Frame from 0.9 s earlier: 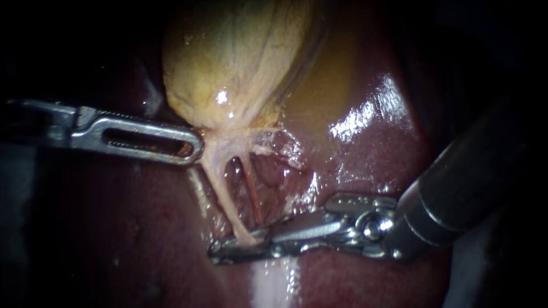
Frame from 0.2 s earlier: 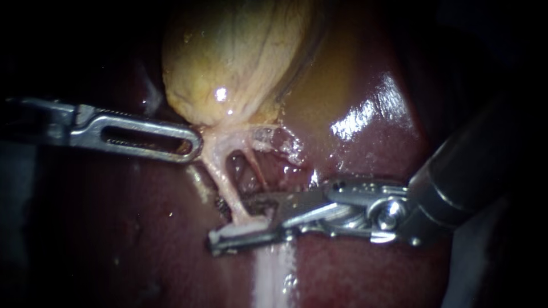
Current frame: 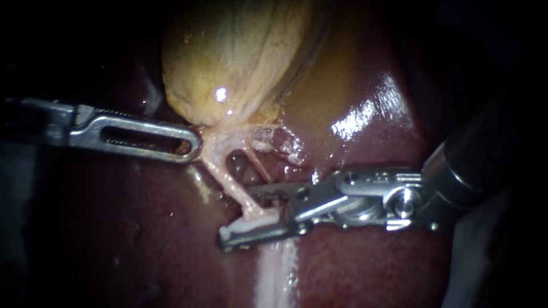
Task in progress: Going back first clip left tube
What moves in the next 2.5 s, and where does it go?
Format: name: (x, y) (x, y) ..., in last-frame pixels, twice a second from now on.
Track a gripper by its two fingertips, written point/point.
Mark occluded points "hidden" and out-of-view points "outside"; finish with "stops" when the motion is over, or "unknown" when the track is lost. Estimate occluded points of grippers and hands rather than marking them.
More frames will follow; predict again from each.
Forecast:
white surgical clip: (248, 223) (253, 235) (245, 238) stops
right gripper: (225, 198)/(221, 246) (239, 206)/(237, 258) (249, 208)/(249, 259) (266, 201)/(267, 256) (305, 169)/(310, 228) (325, 154)/(331, 215)

